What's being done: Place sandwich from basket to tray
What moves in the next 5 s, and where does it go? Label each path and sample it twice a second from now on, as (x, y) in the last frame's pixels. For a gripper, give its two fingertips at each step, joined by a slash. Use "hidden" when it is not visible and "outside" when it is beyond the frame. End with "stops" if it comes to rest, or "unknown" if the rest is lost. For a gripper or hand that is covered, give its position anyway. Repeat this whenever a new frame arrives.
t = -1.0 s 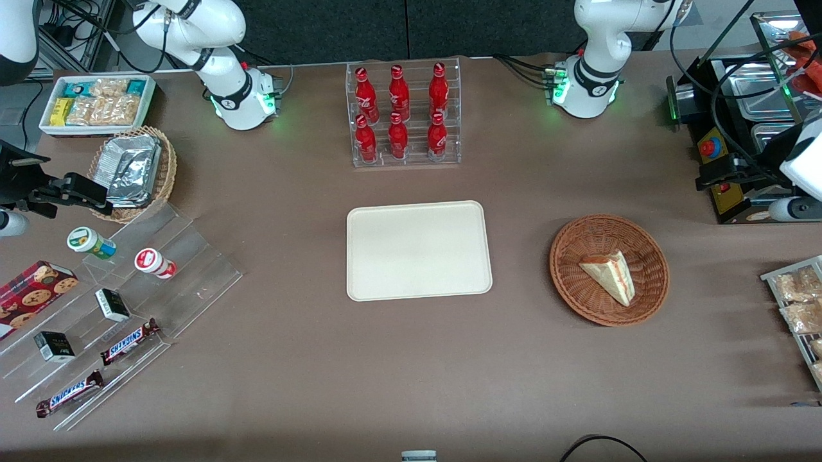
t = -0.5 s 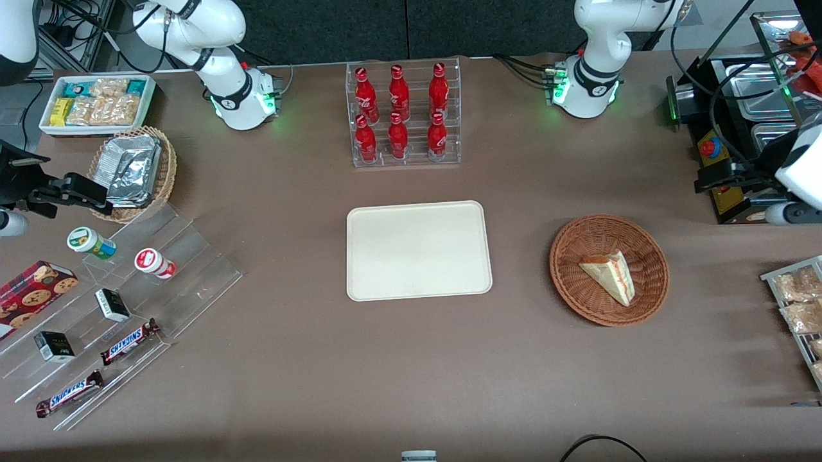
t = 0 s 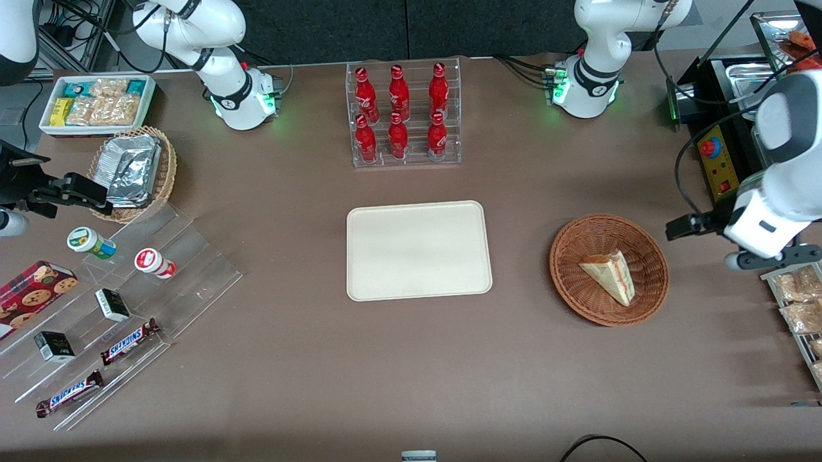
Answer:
wedge sandwich: (611, 275) (611, 275) (611, 275) (611, 275) (611, 274) (610, 271) (588, 261) (523, 250) (475, 247) (447, 249) (418, 250)
gripper: (670, 237)/(714, 230) (637, 271)/(666, 249) (615, 284)/(639, 260) (607, 282)/(630, 258) (602, 278)/(623, 257) (605, 268)/(615, 260) (603, 254)/(609, 251) (519, 232)/(526, 231) (446, 225)/(452, 224) (417, 234)/(422, 233) (414, 237)/(419, 237)

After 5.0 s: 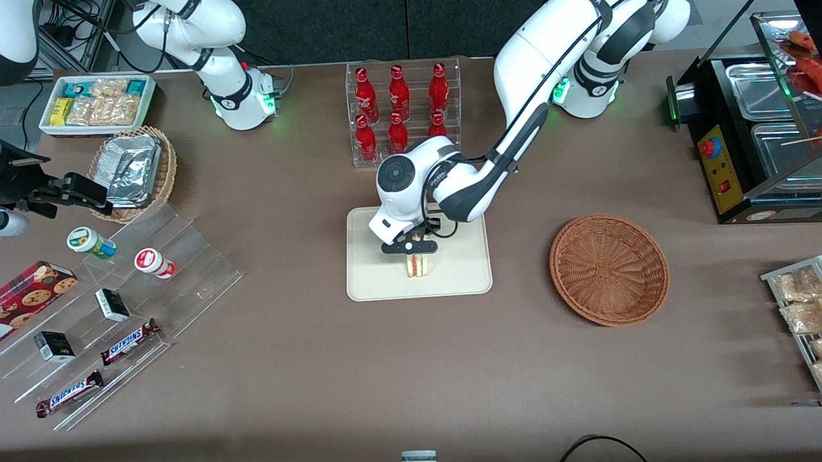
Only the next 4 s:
gripper: (414, 237)/(419, 237) (404, 238)/(432, 236) (444, 238)/(485, 227) (537, 229)/(584, 215) (620, 209)/(672, 200) (679, 184)/(733, 178) (697, 180)/(752, 173) (699, 170)/(752, 162) (707, 164)/(761, 156)

